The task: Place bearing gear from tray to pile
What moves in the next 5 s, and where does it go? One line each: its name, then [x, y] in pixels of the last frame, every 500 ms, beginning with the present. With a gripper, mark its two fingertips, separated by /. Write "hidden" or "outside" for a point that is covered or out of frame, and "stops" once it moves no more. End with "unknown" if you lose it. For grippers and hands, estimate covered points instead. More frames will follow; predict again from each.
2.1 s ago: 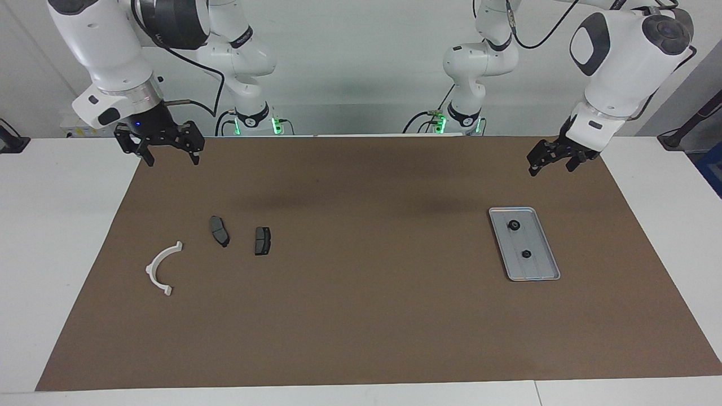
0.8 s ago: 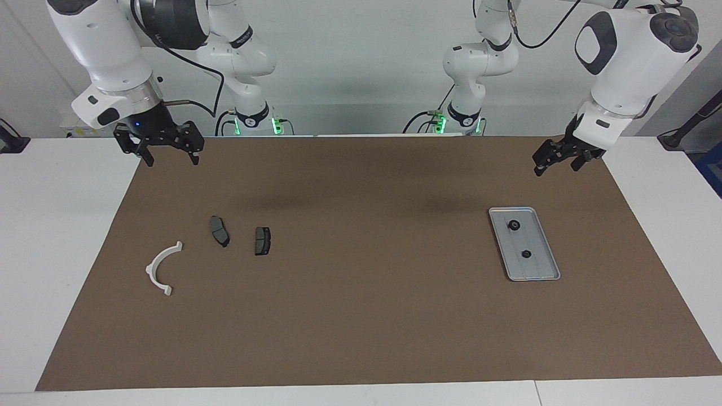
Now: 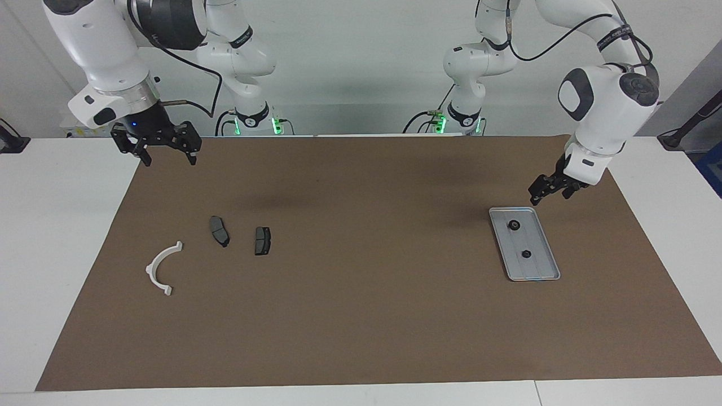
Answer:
larger black bearing gear: [513, 224] [513, 224] [513, 224] [513, 224] [513, 224] [513, 225] [493, 226] [462, 226] [403, 221] [362, 224] [349, 233]
robot's left gripper: [535, 203]/[565, 196] [524, 216]/[549, 210] [512, 224]/[534, 219] [506, 224]/[525, 220] [505, 227]/[524, 223] [506, 228]/[522, 225] [512, 226]/[521, 225] [467, 227]/[477, 224] [397, 222]/[407, 218] [356, 226]/[365, 222] [344, 235]/[354, 230]

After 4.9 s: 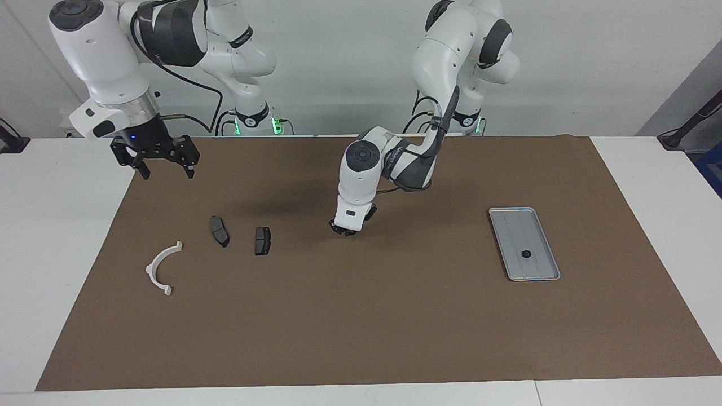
robot's left gripper: [344, 234]/[354, 229] [345, 236]/[354, 231] [345, 236]/[354, 232] [345, 237]/[354, 232] [342, 238]/[355, 230] [348, 240]/[373, 225] [394, 246]/[421, 232] [475, 257]/[505, 250] [510, 259]/[536, 255] [520, 258]/[543, 253] [518, 254]/[538, 249]
robot's right gripper: [149, 176]/[190, 176] [150, 179]/[191, 178] [151, 180]/[191, 180] [151, 181]/[192, 180] [151, 185]/[192, 185] [155, 197]/[195, 196] [216, 225]/[254, 225] [298, 220]/[333, 221] [324, 213]/[357, 213] [337, 224]/[367, 223] [333, 226]/[363, 226]

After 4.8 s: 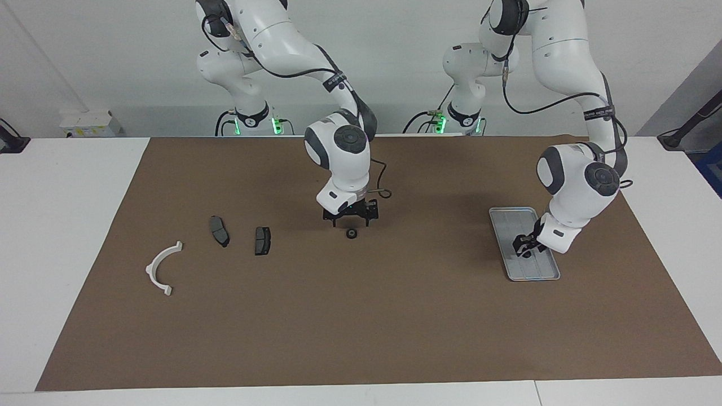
larger black bearing gear: [351, 233] [351, 233] [351, 233] [351, 233] [356, 233] [353, 231] [282, 248] [225, 257] [196, 262] [197, 264] [200, 268]
smaller black bearing gear: [526, 254] [526, 254] [526, 254] [526, 254] [526, 254] [526, 254] [520, 256] [467, 246] [407, 237] [370, 235] [365, 239]
robot's left gripper: [519, 255]/[539, 250] [518, 255]/[539, 250] [517, 256]/[537, 252] [517, 256]/[535, 253] [521, 256]/[535, 253] [523, 256]/[530, 254] [517, 258]/[524, 256] [479, 251]/[486, 249] [403, 233]/[410, 230] [362, 238]/[368, 234] [362, 242]/[368, 238]
robot's right gripper: [336, 225]/[366, 225] [333, 229]/[362, 229] [337, 232]/[367, 231] [339, 235]/[368, 234] [348, 236]/[364, 236] [348, 233]/[360, 233] [278, 251]/[291, 249] [189, 264]/[204, 260] [191, 264]/[205, 259] [191, 266]/[204, 262] [194, 271]/[207, 267]

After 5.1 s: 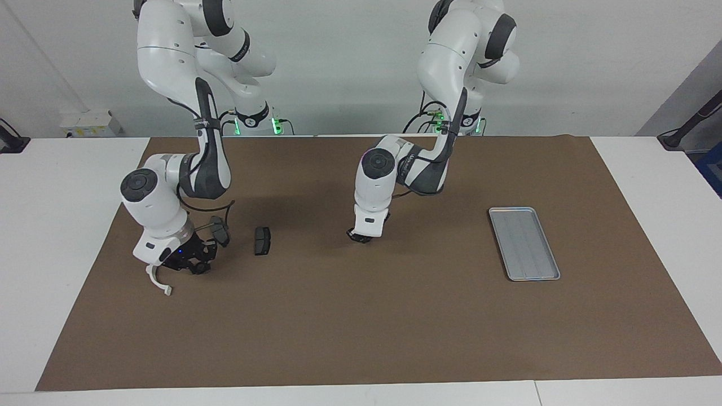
robot's left gripper: [362, 242]/[368, 238] [358, 244]/[372, 234] [371, 244]/[394, 225] [439, 232]/[462, 214] [507, 207]/[534, 193] [532, 176]/[562, 167] [531, 162]/[561, 155] [533, 165]/[566, 161] stops
robot's right gripper: [195, 271]/[207, 267] [187, 272]/[214, 264] [186, 271]/[220, 261] [252, 247]/[287, 243] [321, 221]/[355, 219] [345, 226]/[377, 224] [353, 235]/[385, 233] [354, 241]/[385, 239] [349, 242]/[378, 240] stops

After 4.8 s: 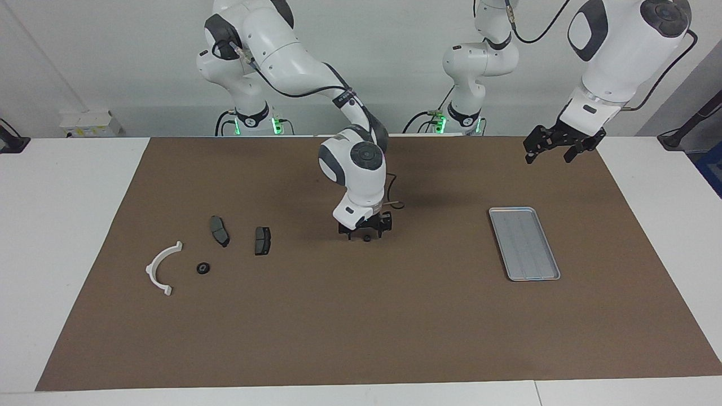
smaller black bearing gear: [367, 238] [367, 238] [367, 238] [354, 241] [294, 261] [223, 269] [223, 266] [228, 264] stops
robot's right gripper: [350, 238]/[379, 237] [356, 239]/[375, 238] [362, 238]/[370, 238] [352, 241]/[360, 240] [291, 260]/[300, 259] [219, 270]/[228, 268] [219, 266]/[228, 264] [224, 265]/[232, 262] [226, 264]/[234, 261] [228, 264]/[236, 262] [220, 264]/[242, 259]

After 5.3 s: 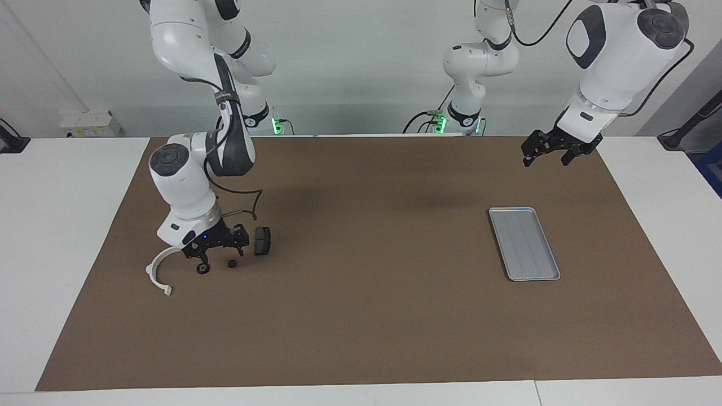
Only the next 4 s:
robot's right gripper: [206, 261]/[239, 254] [178, 208]/[218, 203] [163, 160]/[205, 158] [166, 151]/[207, 151] [169, 146]/[209, 146] [165, 144]/[205, 143] stops

